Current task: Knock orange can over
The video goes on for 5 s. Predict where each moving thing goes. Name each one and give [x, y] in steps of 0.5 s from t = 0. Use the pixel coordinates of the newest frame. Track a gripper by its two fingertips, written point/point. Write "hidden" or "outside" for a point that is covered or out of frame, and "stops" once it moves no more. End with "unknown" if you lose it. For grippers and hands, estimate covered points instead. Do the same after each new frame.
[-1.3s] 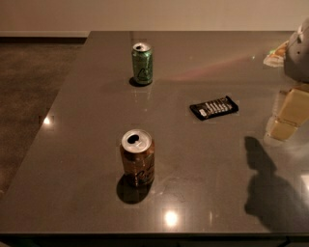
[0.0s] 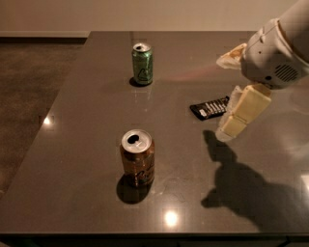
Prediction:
orange can: [138, 158] [138, 158] [138, 158] [138, 158] [138, 158] [137, 156] [137, 154] [146, 138] [159, 126] [171, 122] [176, 125]
robot gripper: [222, 137]/[218, 62] [198, 157]/[192, 77] [180, 174]/[172, 92] [164, 187]/[157, 104] [147, 191]/[145, 110] [137, 179]/[138, 121] [126, 167]/[131, 131] [136, 151]/[141, 115] [150, 139]/[153, 104] [164, 135]/[164, 100] [169, 139]/[168, 105]

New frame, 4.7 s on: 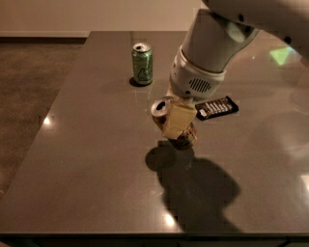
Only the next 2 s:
orange can: [174, 123] [176, 127] [176, 132] [157, 142] [139, 152]
robot gripper: [167, 136]/[167, 101] [170, 141]/[169, 107] [170, 147]/[169, 113] [173, 160]/[172, 104] [176, 172]/[175, 95]

